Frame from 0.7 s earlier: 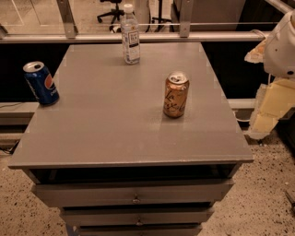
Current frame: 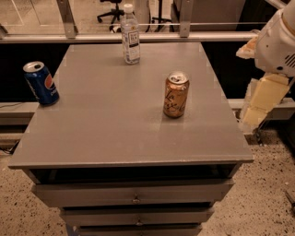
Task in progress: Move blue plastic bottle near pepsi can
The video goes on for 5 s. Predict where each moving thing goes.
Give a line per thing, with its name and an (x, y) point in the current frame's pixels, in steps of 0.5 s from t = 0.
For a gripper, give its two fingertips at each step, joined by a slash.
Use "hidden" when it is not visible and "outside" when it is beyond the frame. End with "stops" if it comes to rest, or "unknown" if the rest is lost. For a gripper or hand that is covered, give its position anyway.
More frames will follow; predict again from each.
robot gripper with yellow fingers: (246, 130)/(238, 54) (208, 94)/(211, 34) (191, 80)/(199, 25) (184, 78)/(196, 21) (166, 65)/(185, 12) (149, 56)/(174, 13) (138, 50)/(165, 15) (130, 45)/(158, 16) (122, 41)/(150, 17) (117, 39)/(143, 18) (112, 36)/(136, 18)

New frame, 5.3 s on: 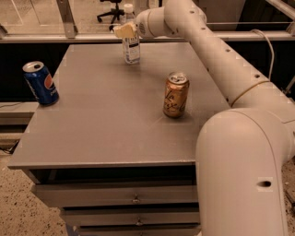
clear plastic bottle with white cap: (131, 37) (129, 36) (125, 31) (109, 37) (96, 38) (86, 37) (76, 41) (67, 46) (64, 51) (62, 57) (64, 63)
robot gripper with yellow fingers: (114, 31)/(126, 22) (114, 30)/(123, 23) (113, 25)/(120, 19) (96, 31)/(104, 22) (82, 33)/(91, 23) (70, 34)/(79, 23) (59, 38)/(69, 26) (48, 44)/(59, 32) (45, 50)/(56, 37) (43, 56)/(54, 43) (44, 62)/(55, 48)

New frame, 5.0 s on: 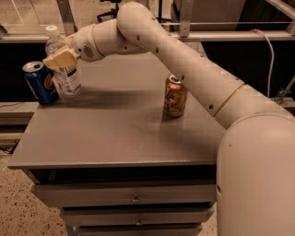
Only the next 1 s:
robot gripper with yellow fingers: (44, 62)/(55, 48) (46, 72)/(59, 46) (49, 81)/(64, 38)

